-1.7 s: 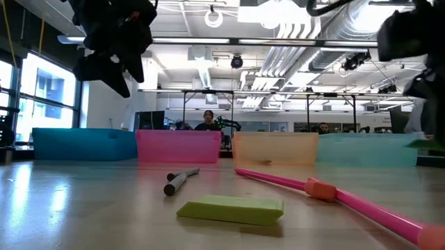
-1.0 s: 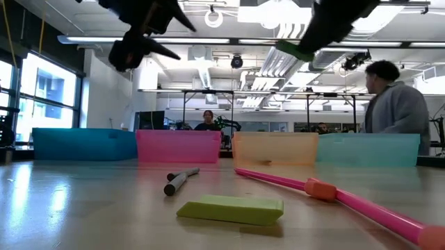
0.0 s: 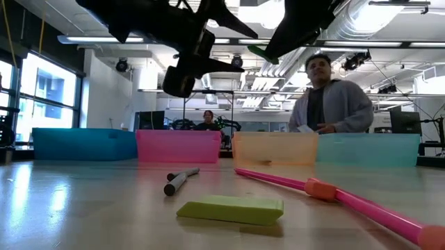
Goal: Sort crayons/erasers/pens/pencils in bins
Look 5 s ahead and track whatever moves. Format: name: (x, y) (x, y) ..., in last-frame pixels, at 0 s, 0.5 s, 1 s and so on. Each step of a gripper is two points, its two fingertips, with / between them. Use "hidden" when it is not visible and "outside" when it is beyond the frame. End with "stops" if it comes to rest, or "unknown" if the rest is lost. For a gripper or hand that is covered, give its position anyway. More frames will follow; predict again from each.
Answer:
green eraser: (264, 55) (261, 54) (260, 56) (259, 56) (258, 57) (257, 59) (246, 69) (200, 79) (137, 86) (103, 103) hidden
robot's left gripper: (245, 67)/(257, 36) (252, 64)/(259, 42) (253, 59)/(258, 45) (253, 61)/(258, 47) (255, 56)/(256, 52) (255, 55)/(256, 54) (248, 74)/(249, 73) (198, 75)/(198, 74) (131, 81)/(131, 81) (92, 115)/(93, 115) (94, 127)/(96, 127)
robot's right gripper: (267, 57)/(267, 59) (264, 56)/(265, 58) (264, 58)/(264, 60) (262, 56)/(263, 58) (262, 57)/(263, 59) (263, 57)/(263, 59) (261, 53)/(263, 61) (259, 57)/(263, 64) (252, 68)/(260, 74) (250, 72)/(261, 79) (249, 65)/(263, 76)

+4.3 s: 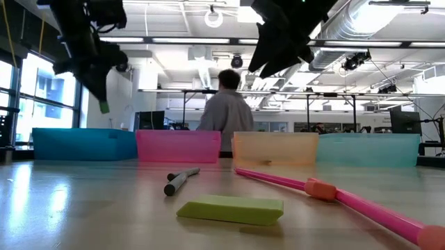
robot's left gripper: (102, 101)/(103, 101) (94, 125)/(95, 125) (92, 128)/(97, 128) (119, 99)/(125, 97) (133, 79)/(138, 74) (132, 79)/(138, 74) (119, 81)/(125, 75) (114, 79)/(121, 73) (113, 77)/(119, 71) stops
robot's right gripper: (251, 72)/(261, 78) (249, 69)/(262, 78) (251, 58)/(265, 72) (230, 28)/(242, 46) (248, 8)/(260, 26) (263, 10)/(276, 31) (296, 47)/(313, 68) (325, 23)/(356, 50) (285, 65)/(325, 95) (263, 137)/(297, 157) (274, 168)/(307, 180)

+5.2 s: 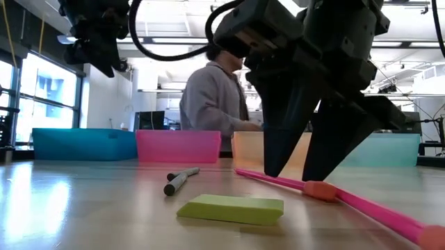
pink pencil with orange eraser cap: (286, 183) (286, 183) (291, 182) (296, 182) (291, 174) (266, 156) (206, 102) (193, 100) (194, 111) hidden hidden
robot's right gripper: (271, 174)/(305, 186) (281, 184)/(297, 188) (284, 185)/(298, 188) (286, 185)/(299, 187) (293, 186)/(294, 186) (265, 160)/(265, 160) (203, 97)/(203, 97) (186, 68)/(186, 68) (193, 113)/(193, 113) (189, 127)/(192, 129) (189, 113)/(200, 118)

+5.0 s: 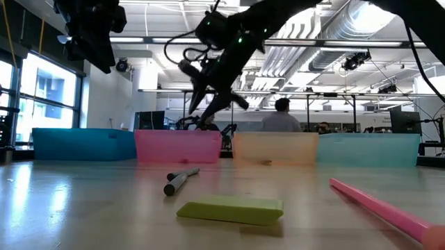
robot's right gripper: (189, 113)/(200, 118) (212, 84)/(221, 90) (265, 74)/(267, 78) (344, 69)/(338, 68) outside outside outside outside outside outside outside

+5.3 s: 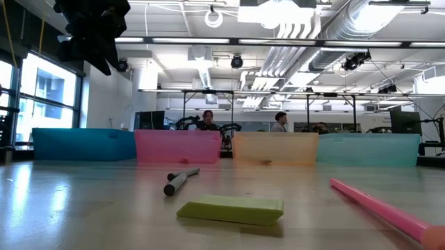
black pen: hidden (402, 72) (384, 80) (366, 88) (348, 97) (345, 117) hidden hidden hidden hidden hidden
robot's left gripper: (110, 74)/(117, 68) (111, 75)/(117, 69) (115, 74)/(121, 69) (134, 65)/(138, 58) (152, 57)/(157, 49) (154, 79)/(164, 68) (171, 71)/(180, 56) (184, 44)/(192, 26) (177, 39)/(187, 20) (177, 61)/(192, 48) (168, 108)/(189, 101)
robot's right gripper: outside (429, 81)/(431, 82) (354, 71)/(355, 72) (354, 85)/(355, 85) (361, 100)/(362, 99) (357, 128)/(357, 128) (356, 142)/(357, 142) (356, 145)/(359, 144) (352, 138)/(357, 136) (342, 115)/(348, 114) (340, 113)/(345, 112)

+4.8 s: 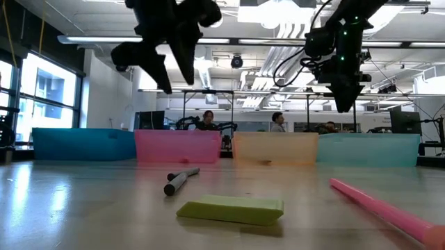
grey crayon: (184, 174) (184, 174) (184, 174) (179, 174) (161, 172) (154, 170) (186, 146) (238, 110) (247, 103) (246, 109) (248, 122)
robot's left gripper: (171, 92)/(190, 84) (164, 120)/(185, 115) (177, 156)/(202, 152) (166, 173)/(187, 175) (164, 180)/(170, 182) (168, 177)/(169, 177) (202, 148)/(203, 148) (260, 98)/(261, 98) (251, 98)/(251, 98) (252, 96)/(252, 95) (258, 115)/(259, 114)
robot's right gripper: (341, 113)/(347, 112) (338, 113)/(344, 112) (338, 113)/(343, 112) (337, 113)/(342, 112) (337, 113)/(342, 112) (337, 113)/(342, 112) (340, 113)/(344, 112) (336, 103)/(340, 103) (329, 90)/(336, 92) (323, 82)/(332, 85) (322, 78)/(332, 82)

